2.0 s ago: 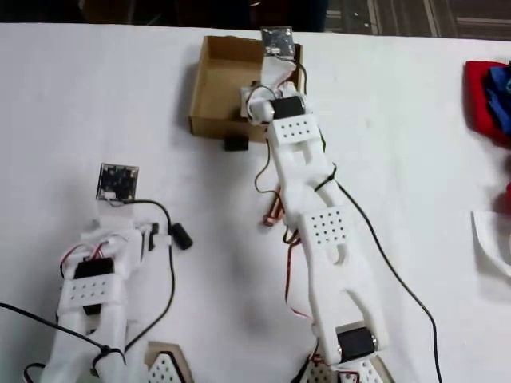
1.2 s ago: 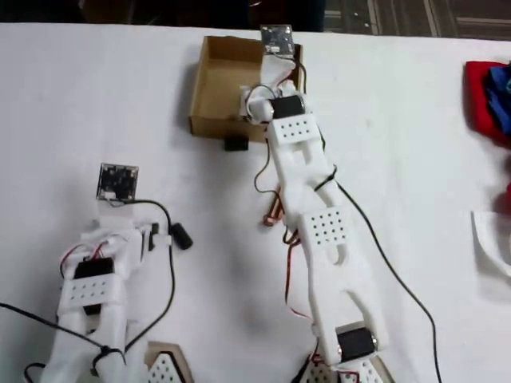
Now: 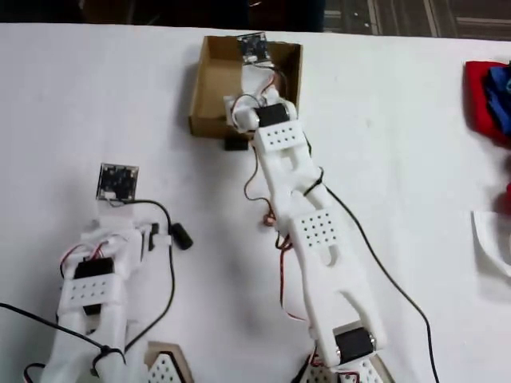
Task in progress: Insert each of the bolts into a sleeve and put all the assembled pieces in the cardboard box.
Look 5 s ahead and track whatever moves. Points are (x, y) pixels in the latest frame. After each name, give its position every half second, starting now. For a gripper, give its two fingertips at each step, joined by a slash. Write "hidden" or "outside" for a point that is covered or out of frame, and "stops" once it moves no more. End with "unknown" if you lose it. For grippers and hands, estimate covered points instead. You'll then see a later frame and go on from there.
left gripper: (133, 241)/(142, 243) (133, 241)/(142, 243) (133, 241)/(142, 243) (133, 241)/(142, 243) (131, 241)/(140, 242) (118, 243)/(127, 243) (91, 251)/(101, 248) (73, 260)/(81, 255) stops
right gripper: (237, 115)/(256, 112) (244, 113)/(263, 110) (250, 111)/(271, 109) (260, 102)/(282, 100) (254, 114)/(275, 110) (228, 147)/(249, 140) (201, 185)/(220, 174) (172, 219)/(189, 204) (165, 242)/(181, 226) (162, 251)/(177, 235) (164, 251)/(179, 235)

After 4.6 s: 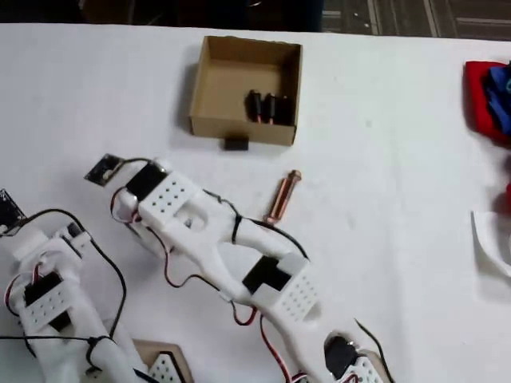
black sleeve: hidden hidden (180, 236) (181, 235) (182, 232) (183, 229) (184, 227) (184, 226) (189, 224) (199, 218) (214, 205)
right gripper: (161, 253)/(176, 236) (164, 251)/(180, 234) (167, 249)/(184, 232) (170, 246)/(187, 230) (172, 243)/(189, 227) (175, 240)/(192, 224) (176, 237)/(192, 223) (177, 233)/(191, 222) (182, 229)/(194, 219) (192, 223)/(205, 213) (207, 210)/(220, 201)

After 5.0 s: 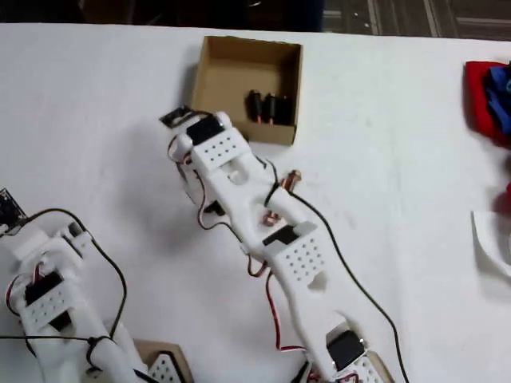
copper bolt: (276, 202) (276, 202) (276, 202) (276, 202) (276, 202) (276, 202) (276, 202) (276, 202) (272, 202) (271, 201) (252, 198)
left gripper: (71, 261)/(79, 255) (73, 260)/(81, 254) (75, 258)/(84, 253) (108, 241)/(120, 239) (162, 212)/(178, 217) (211, 197)/(231, 206) (253, 201)/(274, 214) (255, 203)/(275, 214) (256, 208)/(272, 219) (256, 210)/(266, 218) (242, 199)/(250, 207)
right gripper: (207, 210)/(220, 201) (234, 198)/(248, 191) (261, 186)/(276, 180) (298, 189)/(313, 186) (340, 202)/(356, 202) (366, 210)/(382, 211) stops

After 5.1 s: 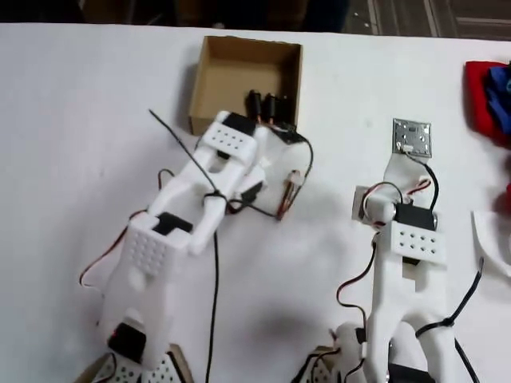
copper bolt: (248, 197) (220, 199) (201, 202) (198, 199) (196, 183) (194, 191) (193, 197) (192, 200) stops
left gripper: (239, 196)/(247, 204) (207, 197)/(212, 207) (185, 198)/(187, 209) (180, 194)/(180, 204) (178, 177)/(178, 188) (176, 181)/(176, 194) (175, 175)/(175, 190) (170, 165)/(180, 177) (170, 171)/(191, 174) (168, 185)/(189, 177) (166, 202)/(184, 192)

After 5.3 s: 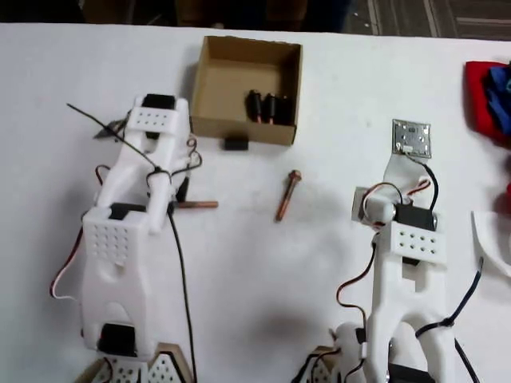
copper bolt: (192, 205) (194, 209) (189, 220) (181, 220) (192, 203) (192, 203) (195, 205) (192, 197) (188, 188) (184, 177) (182, 159)
left gripper: (165, 213)/(181, 202) (169, 214)/(183, 205) (172, 214)/(186, 211) (174, 207)/(190, 209) (180, 185)/(200, 188) (180, 192)/(202, 195) (189, 195)/(203, 198) (187, 185)/(199, 187) (183, 172)/(195, 174) (178, 159)/(190, 160) (172, 146)/(186, 146)
right gripper: (366, 210)/(382, 211) (366, 210)/(382, 211) (366, 210)/(382, 211) (366, 210)/(382, 211) (366, 210)/(382, 211) (366, 210)/(382, 211) (366, 210)/(382, 211) (366, 210)/(382, 211) (366, 210)/(382, 211) (363, 210)/(379, 211) (352, 208)/(368, 209)

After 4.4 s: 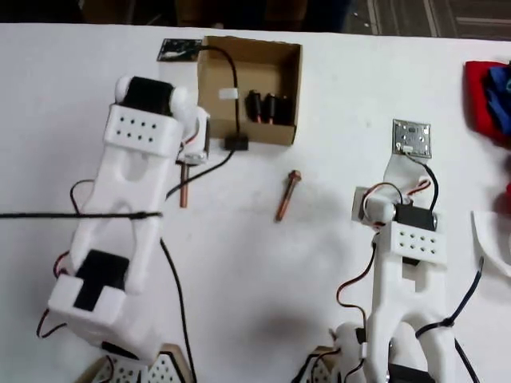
black sleeve: hidden hidden hidden (338, 203) (322, 191) (313, 170) (302, 173) (304, 172) (306, 172) (301, 176) (300, 177)
copper bolt: (184, 180) (182, 163) (180, 145) (186, 134) (225, 151) (259, 109) (297, 113) (292, 120) (297, 135) (296, 147) (295, 148)
left gripper: (180, 162)/(191, 163) (173, 149)/(187, 149) (167, 135)/(183, 134) (171, 127)/(189, 126) (213, 140)/(230, 143) (247, 96)/(266, 98) (288, 99)/(306, 103) (281, 105)/(300, 109) (287, 120)/(306, 126) (285, 132)/(303, 138) (285, 132)/(303, 138)
right gripper: (366, 210)/(382, 211) (354, 209)/(370, 209) (343, 208)/(359, 207) (330, 204)/(346, 202) (312, 188)/(330, 185) (302, 165)/(321, 162) (293, 169)/(310, 164) (294, 168)/(313, 164) (295, 168)/(315, 164) (291, 172)/(309, 167) (291, 173)/(308, 168)

